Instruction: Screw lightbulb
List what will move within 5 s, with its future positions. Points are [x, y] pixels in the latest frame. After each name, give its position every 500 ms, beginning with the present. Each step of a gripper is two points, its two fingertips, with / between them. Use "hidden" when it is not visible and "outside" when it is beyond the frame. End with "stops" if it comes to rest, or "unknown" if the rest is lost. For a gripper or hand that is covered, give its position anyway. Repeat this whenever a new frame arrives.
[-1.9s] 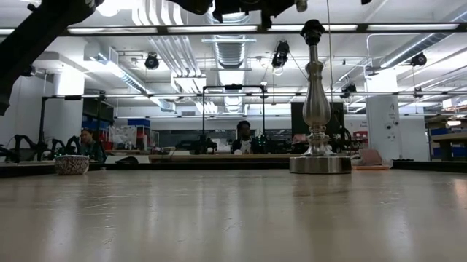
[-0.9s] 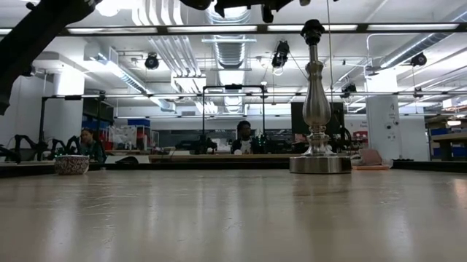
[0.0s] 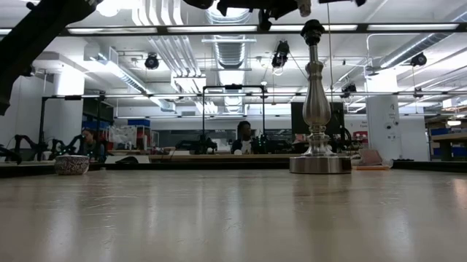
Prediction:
silver lamp base: [317, 106] [317, 106] [317, 106] [301, 106] [288, 106] [282, 106] stops
white lightbulb: [304, 6] [301, 1] [296, 2] [288, 2] hidden hidden [284, 5] [279, 5] stops
robot's left gripper: outside outside outside outside outside outside outside outside outside [279, 1]/outside [278, 6]/outside
robot's right gripper: outside/[319, 2] [345, 56]/[351, 60] [330, 92]/[330, 93] [313, 96]/[313, 96] [293, 98]/[293, 98] [308, 72]/[308, 72] [318, 66]/[318, 66] stops

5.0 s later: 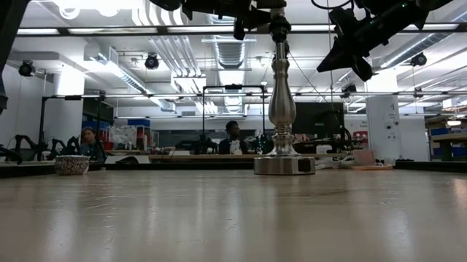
robot's left gripper: [278, 6]/outside [279, 6]/outside [279, 6]/outside [279, 7]/outside [279, 7]/outside [279, 8]/outside outside outside [281, 9]/[286, 0] stops
robot's right gripper: [318, 70]/[318, 70] [309, 43]/[309, 44] outside/[293, 6] outside/[280, 12] outside/[274, 9] outside/[273, 8] outside/[278, 1] outside outside outside outside

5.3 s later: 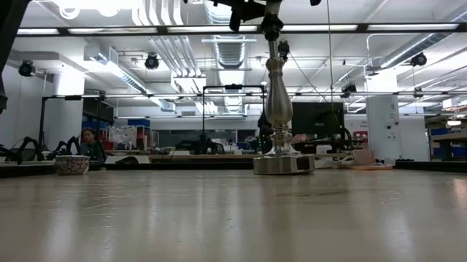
robot's left gripper: [274, 3]/outside [275, 2]/outside outside [277, 1]/outside [271, 11]/outside outside outside outside stops

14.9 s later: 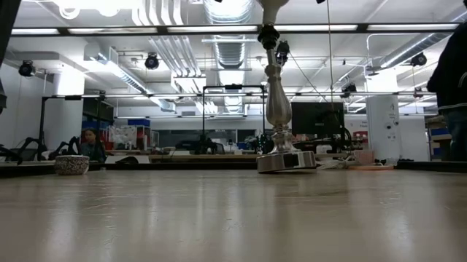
white lightbulb: [271, 8] [274, 8] [277, 8] [278, 7] [279, 7] stops

